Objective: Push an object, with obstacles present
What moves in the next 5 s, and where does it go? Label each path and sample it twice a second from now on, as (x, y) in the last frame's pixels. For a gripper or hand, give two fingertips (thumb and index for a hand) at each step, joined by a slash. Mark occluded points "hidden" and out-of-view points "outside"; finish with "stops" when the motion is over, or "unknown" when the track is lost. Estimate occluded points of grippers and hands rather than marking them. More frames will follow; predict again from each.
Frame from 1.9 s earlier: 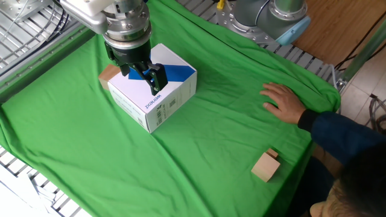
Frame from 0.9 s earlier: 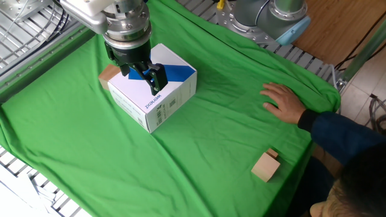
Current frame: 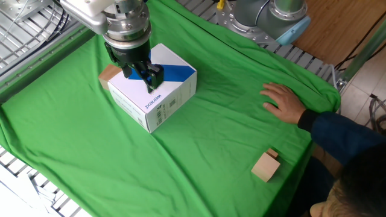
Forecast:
gripper: (139, 82)/(139, 82) (132, 74)/(132, 74) (127, 66)/(126, 66) (124, 61)/(124, 61) (127, 62)/(126, 62) (131, 62)/(130, 62) (129, 56)/(129, 55) (116, 47)/(116, 47) (114, 52)/(109, 50) (123, 59)/(110, 57) (130, 64)/(112, 62)

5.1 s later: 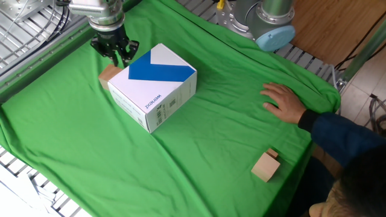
gripper: (130, 66)/(112, 64) (129, 66)/(111, 64) (128, 66)/(111, 62) (131, 66)/(114, 62) (131, 68)/(114, 64) (128, 72)/(111, 68) (125, 72)/(108, 69) (125, 71)/(108, 67) (127, 70)/(109, 67) (131, 68)/(113, 65) (130, 67)/(113, 63)

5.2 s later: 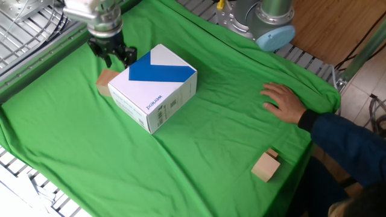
wooden cube: (109, 83) (108, 86) (107, 89) (107, 92) (104, 96) (102, 100) (100, 107) (100, 115) (103, 127) (106, 136) (109, 140)
white box with blue chevron: (153, 87) (153, 88) (154, 89) (154, 90) (154, 92) (154, 93) (154, 94) (155, 97) (157, 99) (159, 98) (159, 96)
hand on the right: (264, 105)/(260, 93) (256, 105)/(252, 94) (247, 105)/(242, 96) (239, 105)/(235, 97) (239, 105)/(235, 97) (239, 105)/(235, 97) (239, 105)/(235, 97) (239, 105)/(235, 97) (210, 130)/(198, 119) (192, 143)/(176, 131) (194, 137)/(179, 125)
gripper: (128, 71)/(111, 67) (122, 81)/(106, 76) (120, 84)/(104, 79) (118, 87)/(102, 82) (116, 90)/(101, 85) (114, 95)/(98, 90) (112, 100)/(96, 95) (111, 109)/(95, 104) (113, 119)/(97, 114) (117, 127)/(100, 122) (121, 131)/(104, 125)

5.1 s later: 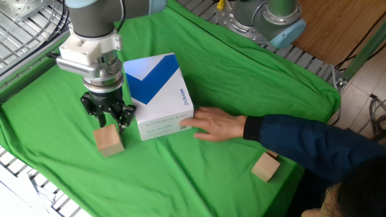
wooden cube: (109, 140) (109, 141) (110, 141) (110, 141) (110, 141) (110, 141) (110, 141) (112, 149) (120, 160) (127, 168) (131, 174)
hand on the right: (194, 136)/(180, 124) (200, 132)/(186, 122) (206, 129)/(193, 120) (214, 124)/(205, 118) (222, 120)/(217, 116) (221, 121)/(215, 114) (200, 134)/(187, 118) (200, 134)/(186, 116) (182, 89)/(175, 69) (180, 66)/(178, 46) (202, 78)/(199, 59)
gripper: (121, 131)/(104, 125) (128, 130)/(111, 124) (122, 124)/(105, 119) (115, 114)/(96, 112) (114, 108)/(98, 109) (105, 113)/(88, 113) (104, 126)/(87, 129) (104, 138)/(87, 143) (112, 148)/(95, 155) (120, 155)/(103, 161) (127, 157)/(110, 162)

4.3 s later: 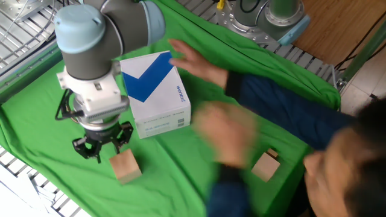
wooden cube: (125, 166) (130, 172) (132, 175) stops
white box with blue chevron: (155, 93) (156, 91) (157, 89) (158, 91) (160, 94) (163, 96) stops
hand on the right: (171, 61)/(169, 41) (193, 74)/(191, 54) (209, 82)/(206, 65) (205, 80)/(202, 68) (212, 84)/(207, 76) (250, 107)/(246, 102) stops
hand on the left: (242, 112)/(217, 104) (236, 111)/(215, 106) (235, 127)/(219, 125) (227, 157)/(217, 159) (211, 168)/(206, 170) (218, 169)/(212, 172) (237, 203)/(232, 207) (233, 206)/(229, 210) stops
gripper: (117, 152)/(100, 159) (127, 159)/(109, 165) (119, 150)/(102, 153) (106, 147)/(88, 149) (105, 161)/(86, 156) (108, 167)/(94, 159) (112, 159)/(100, 152) (117, 157)/(104, 149) (109, 172)/(96, 164) (106, 187)/(93, 178) (112, 193)/(100, 184)

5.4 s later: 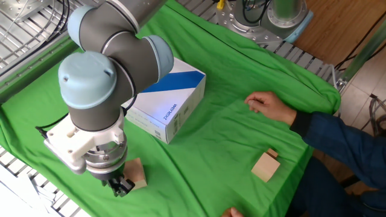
wooden cube: (132, 175) (132, 175) (137, 173) (144, 171) (149, 169) (153, 168) (153, 168) (154, 168) (157, 167) (163, 165) (168, 163)
gripper: (117, 193)/(106, 183) (124, 193)/(114, 182) (129, 191)/(120, 180) (135, 190)/(128, 179) (142, 188)/(136, 177) (147, 190)/(141, 177) (133, 188)/(125, 177) (135, 184)/(127, 173) (144, 181)/(138, 170) (152, 180)/(147, 170) (160, 176)/(154, 166)

